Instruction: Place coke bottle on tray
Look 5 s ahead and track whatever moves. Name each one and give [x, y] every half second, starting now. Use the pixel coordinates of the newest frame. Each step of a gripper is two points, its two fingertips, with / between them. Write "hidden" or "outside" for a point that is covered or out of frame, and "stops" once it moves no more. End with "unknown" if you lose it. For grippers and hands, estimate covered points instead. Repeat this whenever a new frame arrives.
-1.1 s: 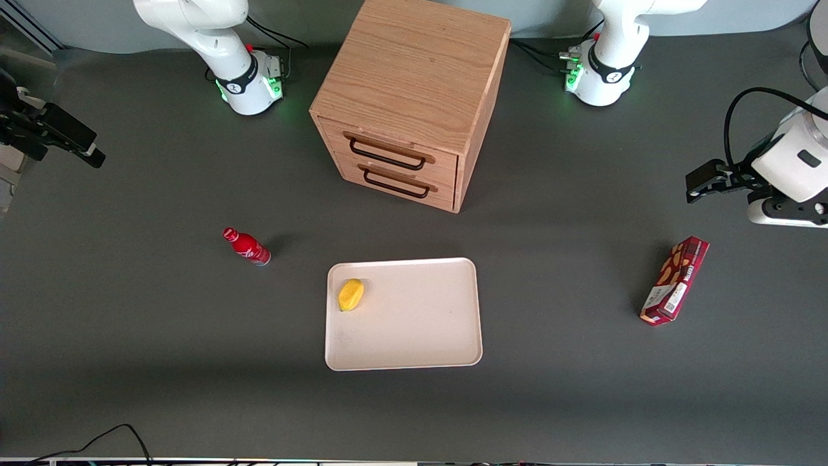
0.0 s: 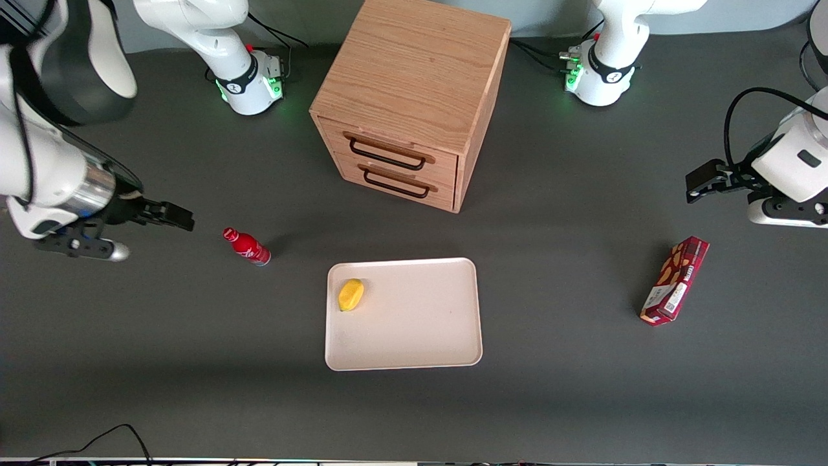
red coke bottle: [248, 247] [248, 247] [248, 247] [250, 249] [255, 258] [265, 275] [323, 316] [335, 331] [341, 338] stops
gripper: [149, 221]/[191, 227] [204, 236]/[239, 241] [218, 237]/[252, 242] [233, 239]/[244, 241] [215, 244]/[228, 246] [239, 260]/[254, 261] [302, 307]/[315, 308] [320, 327]/[333, 329] [316, 329]/[336, 332] [258, 337]/[300, 344] [127, 245]/[174, 254]

